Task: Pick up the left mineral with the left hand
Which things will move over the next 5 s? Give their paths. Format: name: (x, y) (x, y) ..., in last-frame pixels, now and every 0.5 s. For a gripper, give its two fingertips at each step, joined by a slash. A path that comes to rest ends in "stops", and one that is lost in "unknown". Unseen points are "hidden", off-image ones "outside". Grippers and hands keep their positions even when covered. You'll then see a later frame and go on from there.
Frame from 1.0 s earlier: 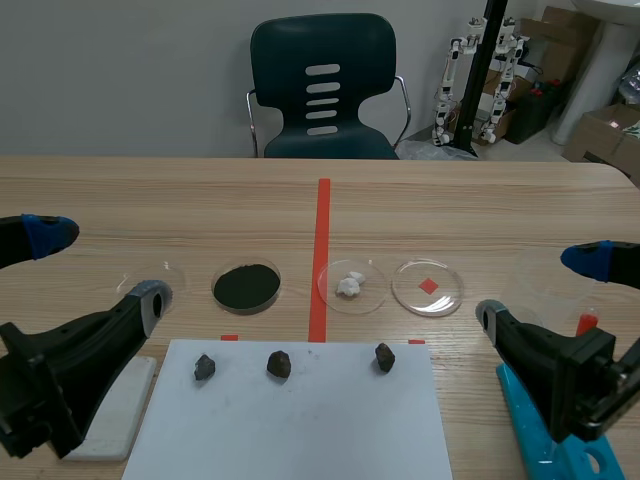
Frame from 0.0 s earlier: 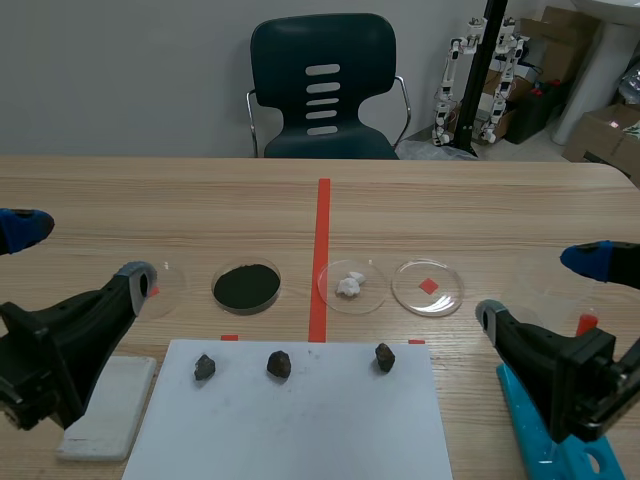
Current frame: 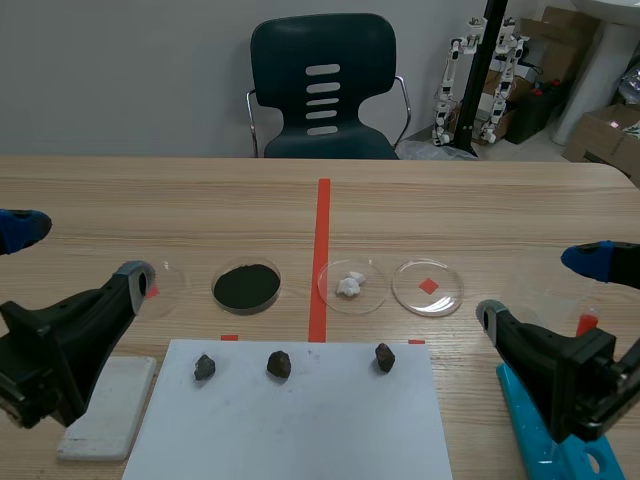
dark gray mineral: (205, 367) (205, 367) (205, 367) (205, 367) (205, 367) (205, 367) (205, 367) (207, 366) (200, 364) hidden (156, 279)
left gripper: (49, 223)/(146, 269) (87, 309)/(182, 334) (132, 339)/(223, 343) (155, 346)/(238, 342) (166, 357)/(245, 350) (169, 366)/(238, 360) (187, 367)/(221, 363) (197, 364)/(215, 365) (169, 335)/(188, 338) (142, 282)/(163, 289) (149, 270)/(169, 284)

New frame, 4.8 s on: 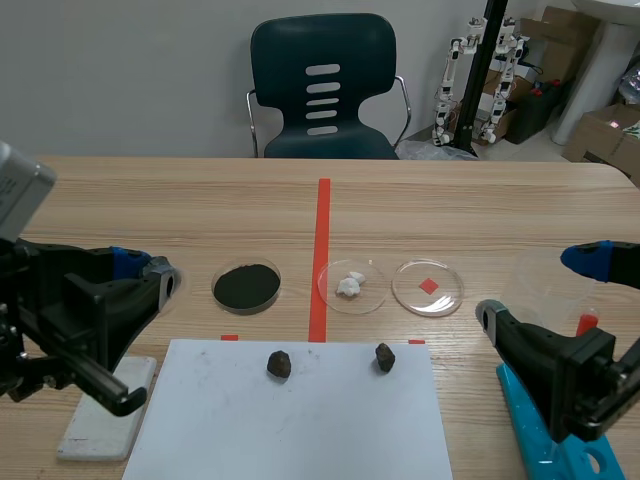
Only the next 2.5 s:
dark gray mineral: (157, 268) (154, 296) (150, 324) (148, 341) stops
left gripper: (149, 260)/(170, 272) (148, 284)/(168, 303) (147, 308)/(165, 334) (146, 322)/(164, 353) stops

